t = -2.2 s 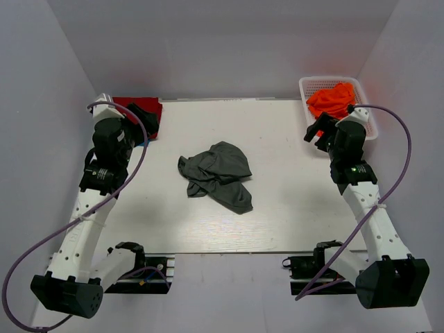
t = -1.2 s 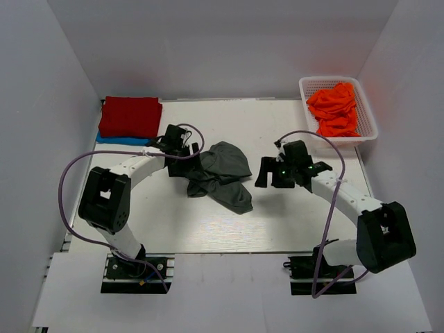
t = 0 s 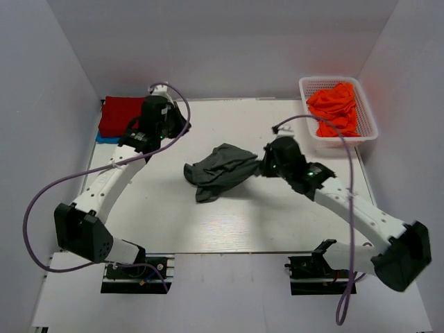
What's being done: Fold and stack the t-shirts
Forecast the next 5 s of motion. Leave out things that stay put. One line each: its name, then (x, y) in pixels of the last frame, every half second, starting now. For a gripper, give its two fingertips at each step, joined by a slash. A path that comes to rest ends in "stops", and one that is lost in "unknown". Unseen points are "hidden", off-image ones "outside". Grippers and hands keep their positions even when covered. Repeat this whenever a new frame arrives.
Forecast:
dark grey t-shirt: (219, 171) (251, 154) (263, 134) (236, 171) (240, 178) (241, 177) (247, 174) (258, 157) (242, 137) (233, 164) (239, 193)
robot's left gripper: (190, 125)/(190, 125) (191, 132)/(191, 132) (190, 138)/(190, 138) (176, 150)/(196, 146) (202, 190)/(223, 192) (224, 218)/(242, 225) (231, 208)/(231, 208) (204, 120)/(204, 120) (146, 88)/(146, 88) (73, 100)/(73, 100) (167, 119)/(167, 119)
robot's right gripper: (261, 165)/(261, 165) (280, 84)/(280, 84) (271, 40)/(271, 40) (271, 108)/(271, 108) (282, 155)/(282, 155) (290, 168)/(290, 168) (293, 168)/(293, 168) (318, 111)/(318, 111) (368, 79)/(368, 79) (398, 120)/(398, 120) (319, 134)/(319, 134)

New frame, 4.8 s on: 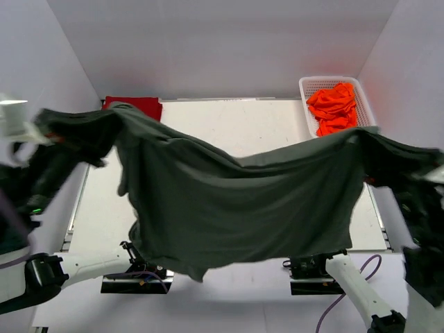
dark grey t-shirt: (239, 194) (237, 191) (235, 181) (232, 167) stops
robot's left gripper: (131, 104)/(131, 104) (189, 140)/(189, 140) (186, 120)/(186, 120) (170, 101)/(190, 99) (174, 130)/(195, 128) (197, 213)/(218, 216) (196, 226)/(196, 226) (201, 209)/(201, 209) (182, 210)/(207, 216) (161, 199)/(184, 194) (171, 199)/(192, 193)
robot's right gripper: (360, 124)/(360, 124) (300, 152)/(300, 152) (294, 136)/(294, 136) (280, 112)/(299, 117) (287, 142)/(307, 149) (290, 178)/(310, 186) (292, 180)/(311, 189) (292, 184)/(311, 192) (277, 187)/(297, 190) (221, 226)/(233, 216) (202, 219)/(208, 215)

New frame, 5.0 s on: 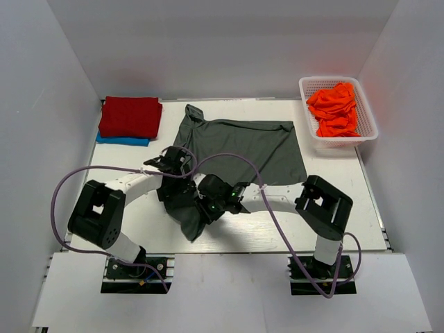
robot's left gripper: (171, 199)/(192, 193) (173, 197)/(193, 189) (176, 194)/(195, 186) (179, 192)/(198, 184) (179, 192)/(198, 184) (175, 193)/(194, 185) (172, 194)/(192, 185) (177, 198)/(196, 189) (181, 197)/(199, 188) (185, 194)/(195, 189) (180, 199)/(193, 192)
robot's right gripper: (202, 219)/(207, 215) (193, 201)/(193, 201) (201, 202)/(204, 200) (206, 217)/(208, 216) (192, 206)/(196, 204) (192, 208)/(199, 202) (196, 189)/(208, 182) (202, 223)/(209, 217) (201, 213)/(205, 210) (221, 219)/(221, 219) (237, 236)/(240, 235)

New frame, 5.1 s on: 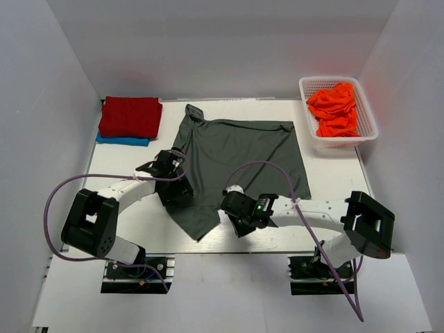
robot's left gripper: (176, 202)/(191, 194) (161, 199)/(182, 189) (173, 188)/(193, 179) (177, 157)/(197, 149) (183, 147)/(202, 142) (152, 142)/(171, 137) (138, 142)/(158, 137) (168, 124)/(187, 119) (187, 129)/(204, 125) (186, 125)/(203, 121) (188, 113)/(205, 109)
robot's right gripper: (236, 233)/(239, 231) (212, 212)/(216, 211) (213, 221)/(213, 221) (214, 192)/(234, 183) (260, 169)/(280, 170) (266, 168)/(285, 171) (270, 164)/(288, 169) (270, 146)/(289, 149) (262, 133)/(280, 135) (262, 114)/(279, 117) (267, 106)/(284, 109)

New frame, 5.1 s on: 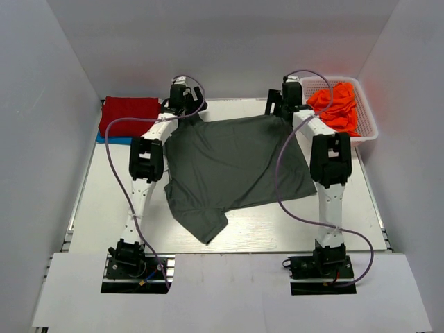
dark grey t-shirt: (230, 168) (230, 168) (231, 169) (232, 172) (232, 173) (232, 173) (231, 167) (231, 159) (232, 155) stops
robot's left gripper: (190, 109)/(206, 104) (183, 109)/(201, 102) (177, 160)/(196, 153) (171, 166)/(190, 159) (171, 166)/(191, 160) (178, 132)/(198, 128) (177, 139)/(196, 138) (181, 122)/(198, 122) (177, 105)/(196, 104) (177, 147)/(197, 143) (171, 163)/(190, 157)
robot's right gripper: (268, 109)/(286, 111) (274, 134)/(294, 136) (277, 179)/(296, 183) (309, 197)/(329, 206) (319, 198)/(338, 209) (287, 153)/(307, 157) (271, 140)/(290, 142) (271, 120)/(288, 126) (262, 113)/(281, 115) (273, 160)/(293, 164) (269, 170)/(288, 174)

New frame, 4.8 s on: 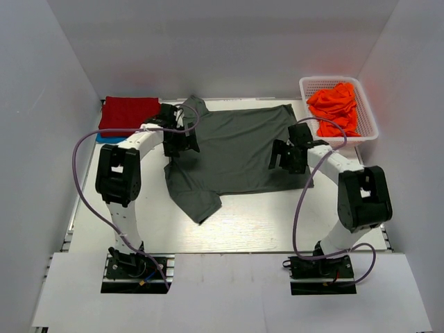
dark grey t-shirt: (232, 155) (230, 155) (230, 155) (230, 155) (230, 155) (230, 155) (231, 158) (229, 169) (230, 163) (231, 153) (232, 151)
robot's left gripper: (179, 156)/(198, 151) (160, 162)/(180, 156) (153, 155)/(173, 147) (189, 186)/(210, 182) (192, 219)/(208, 220) (201, 222)/(204, 222) (199, 225)/(199, 225) (198, 231)/(198, 231) (195, 191)/(195, 191) (190, 159)/(190, 159) (180, 136)/(197, 142)
robot's right gripper: (270, 168)/(289, 172) (270, 168)/(289, 173) (270, 163)/(289, 167) (293, 165)/(312, 175) (307, 176)/(326, 189) (305, 181)/(317, 188) (307, 188)/(307, 188) (304, 203)/(304, 203) (306, 177)/(306, 177) (305, 157)/(305, 157) (297, 148)/(305, 151)

